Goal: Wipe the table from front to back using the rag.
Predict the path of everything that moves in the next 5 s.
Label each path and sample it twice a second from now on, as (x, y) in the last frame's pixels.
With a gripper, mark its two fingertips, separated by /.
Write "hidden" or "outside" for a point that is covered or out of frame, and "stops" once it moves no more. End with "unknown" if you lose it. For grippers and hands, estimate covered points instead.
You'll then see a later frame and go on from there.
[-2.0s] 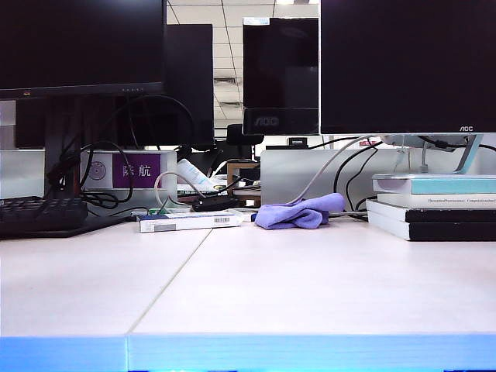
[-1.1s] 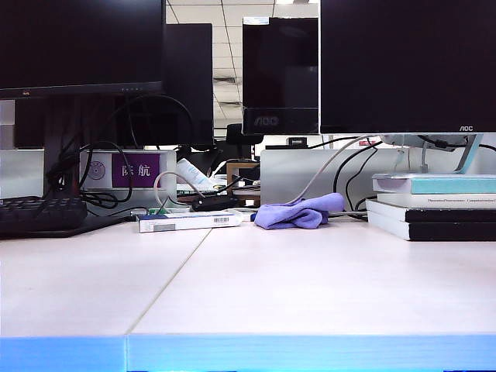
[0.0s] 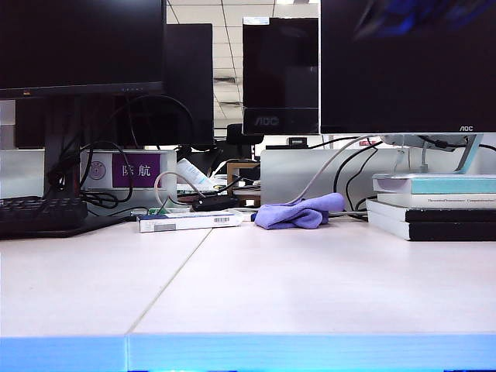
robot's right gripper: (364, 28)/(366, 28) (286, 150)/(287, 150) (284, 211)/(304, 207) (277, 209)/(296, 204) (285, 214)/(287, 214) (288, 219)/(289, 218) (292, 221)/(293, 221) (280, 229)/(282, 229) (283, 231)/(285, 231) (280, 232)/(282, 232) (279, 232)/(280, 231)

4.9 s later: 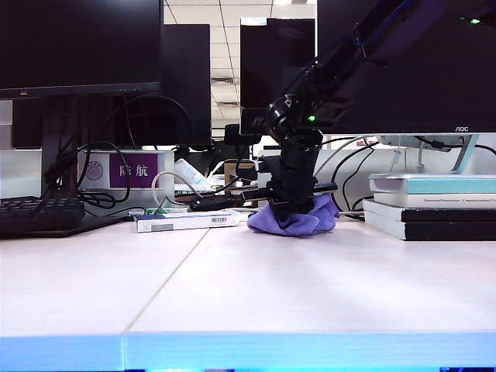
purple rag: (295, 217) (299, 218) (304, 218) (307, 219) (308, 221) (324, 233) (345, 258) (369, 281) (385, 291) (373, 250) (345, 258)
robot's right gripper: (279, 231)/(280, 231) (283, 235)/(284, 235) (287, 239)/(289, 239) (291, 245)/(293, 244) (291, 249)/(293, 249) (304, 255)/(306, 255) (307, 272)/(310, 272) (350, 303)/(353, 303) (363, 310)/(366, 310) (323, 247)/(349, 244) (310, 135)/(313, 135)

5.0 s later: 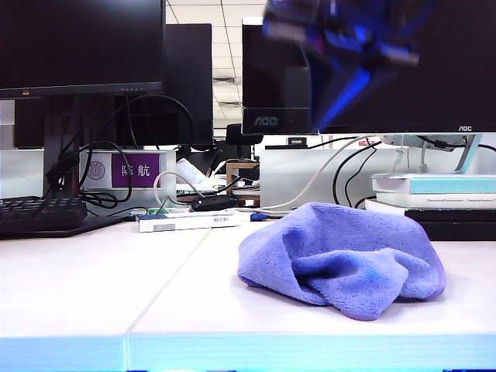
robot's left gripper: outside outside outside outside (30, 84)/(30, 83) outside outside outside stops
robot's right gripper: (312, 131)/(313, 131) outside outside (476, 57)/(478, 58) (485, 67)/(487, 68) (485, 67)/(487, 68) (485, 67)/(487, 67) (485, 67)/(487, 67) (485, 67)/(487, 68) outside outside

